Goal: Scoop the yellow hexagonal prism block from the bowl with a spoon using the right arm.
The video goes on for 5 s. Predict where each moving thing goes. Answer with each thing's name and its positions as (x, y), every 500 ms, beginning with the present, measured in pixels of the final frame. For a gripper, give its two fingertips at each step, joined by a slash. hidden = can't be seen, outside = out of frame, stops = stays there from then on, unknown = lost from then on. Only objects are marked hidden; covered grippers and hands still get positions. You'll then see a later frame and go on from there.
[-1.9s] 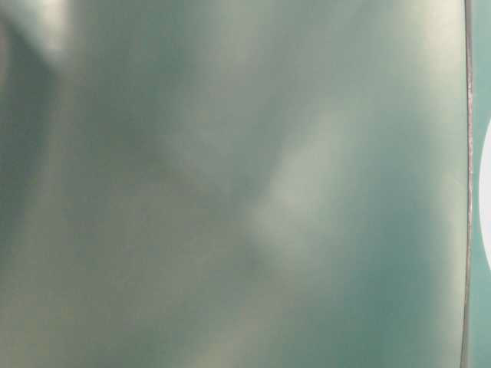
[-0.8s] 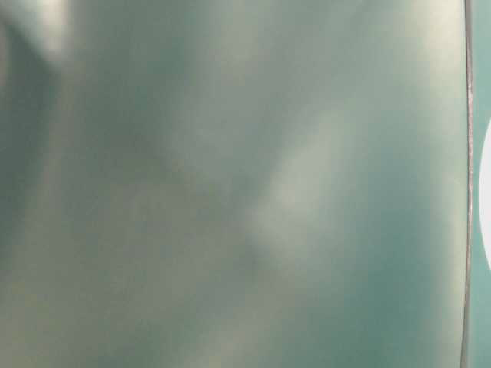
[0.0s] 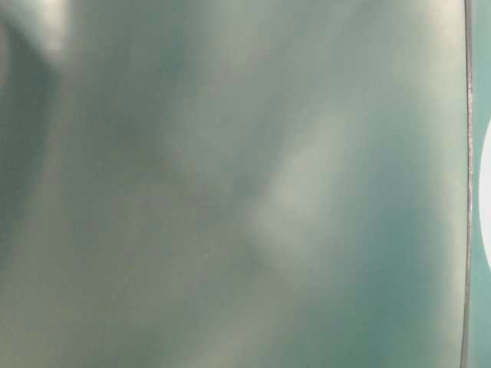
red plastic spoon: hidden hidden hidden hidden hidden (477, 41) (474, 55) (471, 72) (467, 89) (469, 87) (471, 90)
robot's right gripper: outside outside outside outside outside outside outside (415, 36)/(417, 43) (461, 89)/(455, 92) (487, 97)/(477, 98) outside

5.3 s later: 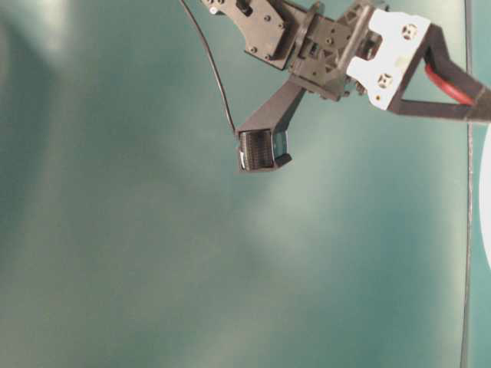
red plastic spoon: (471, 100) (466, 127) (462, 159) (454, 157) (454, 118) (460, 105) (465, 112) (470, 120) (473, 136) (450, 157) (417, 99)
robot's right gripper: outside (489, 152)/(479, 146) (476, 169)/(468, 160) (396, 170)/(401, 158) (424, 108)/(430, 101) (462, 96)/(461, 91) outside/(487, 97) outside outside (461, 133)/(456, 129) (374, 31)/(380, 36)

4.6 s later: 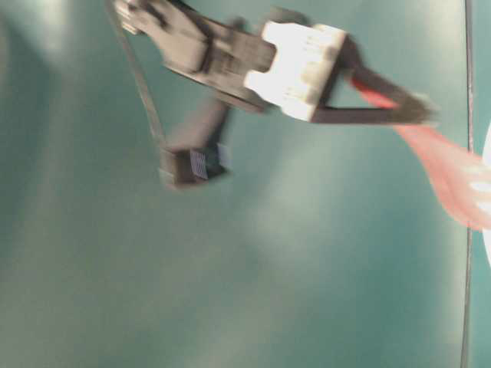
red plastic spoon: (445, 161) (410, 85) hidden hidden hidden hidden hidden hidden hidden hidden hidden
robot's right gripper: (426, 127)/(424, 124) (366, 12)/(374, 19) outside outside outside outside outside outside outside outside outside

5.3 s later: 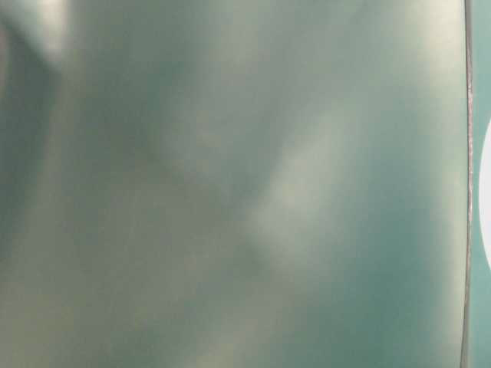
red plastic spoon: hidden hidden (468, 60) (460, 74) (466, 72) hidden hidden hidden hidden (483, 169) (475, 180)
robot's right gripper: outside outside outside (407, 12)/(411, 22) (429, 47)/(433, 49) (446, 91)/(445, 89) (469, 105)/(465, 101) outside/(485, 109) outside/(486, 137) (474, 174)/(467, 165) (462, 185)/(456, 175)

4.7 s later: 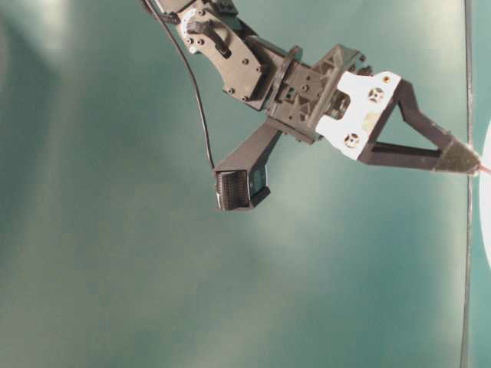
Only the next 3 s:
red plastic spoon: (483, 169) (468, 189) (352, 218) (261, 208) (206, 179) (224, 172) (242, 165)
yellow hexagonal block: hidden hidden (306, 270) (259, 238) (204, 196) (222, 189) (240, 183)
robot's right gripper: (470, 179)/(463, 170) (444, 187)/(439, 178) (361, 195)/(361, 187) (193, 152)/(203, 148) (181, 133)/(191, 132) (187, 132)/(201, 129) (212, 120)/(226, 118)

